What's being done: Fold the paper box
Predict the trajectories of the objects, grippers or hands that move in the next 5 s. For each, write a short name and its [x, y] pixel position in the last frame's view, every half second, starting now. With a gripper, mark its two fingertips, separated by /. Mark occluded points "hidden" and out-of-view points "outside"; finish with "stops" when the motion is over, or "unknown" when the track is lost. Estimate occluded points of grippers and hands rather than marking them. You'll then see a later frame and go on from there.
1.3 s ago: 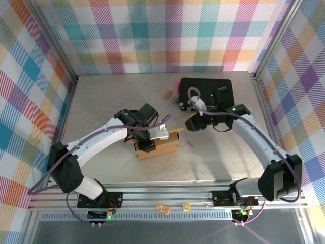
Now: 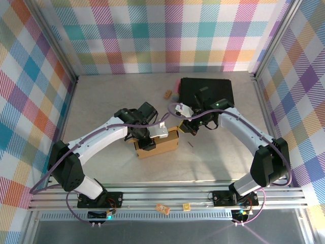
brown cardboard box: [156, 143] [156, 142] [155, 141] [155, 140] [155, 140] [155, 139] [154, 140] [153, 139] [152, 137] [152, 137] [153, 140]
robot's left gripper: [151, 140]/[152, 146] [150, 139]/[153, 145] [149, 137]/[153, 144] [149, 137]/[153, 144] [150, 136]/[153, 143] [150, 136]/[153, 143] [149, 136]/[153, 142] [148, 134]/[151, 140] [145, 131]/[150, 138] [141, 127]/[151, 134] [132, 119]/[144, 123]
robot's right gripper: [179, 129]/[179, 129] [177, 126]/[177, 126] [175, 125]/[175, 125] [174, 125]/[174, 125] [174, 124]/[174, 124] [173, 123]/[173, 123] [173, 124]/[173, 124] stops

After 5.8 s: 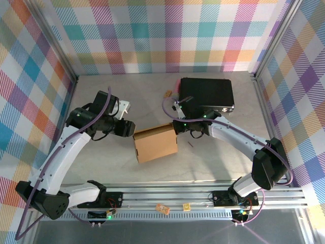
robot's left gripper: [122, 126]/[132, 129] [119, 133]/[129, 137] [128, 133]/[134, 136] [132, 133]/[134, 134] [134, 133]/[134, 133] [135, 132]/[136, 132] [135, 130]/[136, 130] [136, 128]/[136, 128] stops

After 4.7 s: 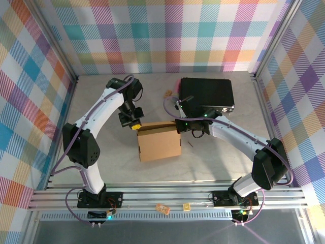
robot's left gripper: [138, 128]/[138, 128] [137, 130]/[138, 130] [138, 134]/[138, 134] [139, 135]/[139, 135] [140, 137]/[140, 137] [140, 136]/[140, 136] [141, 134]/[141, 134] [141, 134]/[142, 134] [142, 131]/[142, 131] stops
robot's right gripper: [178, 125]/[178, 125] [178, 125]/[178, 125] [177, 124]/[177, 124] [178, 124]/[178, 124] [179, 125]/[179, 125] [177, 127]/[181, 126] [174, 124]/[183, 125] [179, 119]/[191, 132] [178, 119]/[183, 137] [177, 122]/[179, 135] [178, 125]/[179, 133]

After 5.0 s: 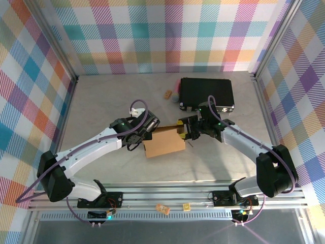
robot's left gripper: [141, 131]/[143, 131] [137, 132]/[147, 130] [139, 144]/[146, 129] [147, 141]/[148, 127] [147, 139]/[147, 133] [147, 138]/[147, 135] [146, 142]/[146, 137] [144, 151]/[144, 144] [145, 147]/[146, 144] [139, 171]/[140, 167] [122, 147]/[127, 129]
robot's right gripper: [178, 125]/[179, 133] [178, 126]/[180, 133] [179, 127]/[180, 133] [179, 127]/[180, 133] [179, 127]/[180, 133] [179, 128]/[180, 133] [181, 132]/[183, 138] [183, 140]/[186, 146] [182, 140]/[185, 144] [192, 161]/[195, 166] [204, 122]/[216, 136]

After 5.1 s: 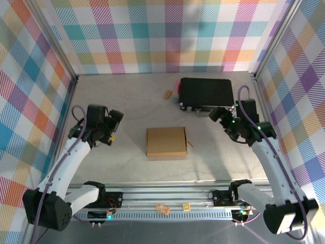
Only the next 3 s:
robot's left gripper: [114, 136]/[122, 119] [88, 137]/[102, 123] [84, 143]/[101, 134] [87, 133]/[105, 126] [97, 127]/[114, 123] [98, 121]/[115, 118] [99, 121]/[116, 118]
robot's right gripper: [212, 116]/[225, 129] [231, 127]/[249, 136] [220, 133]/[238, 137] [214, 120]/[231, 119] [212, 119]/[229, 118] [214, 117]/[231, 116] [214, 117]/[231, 116]

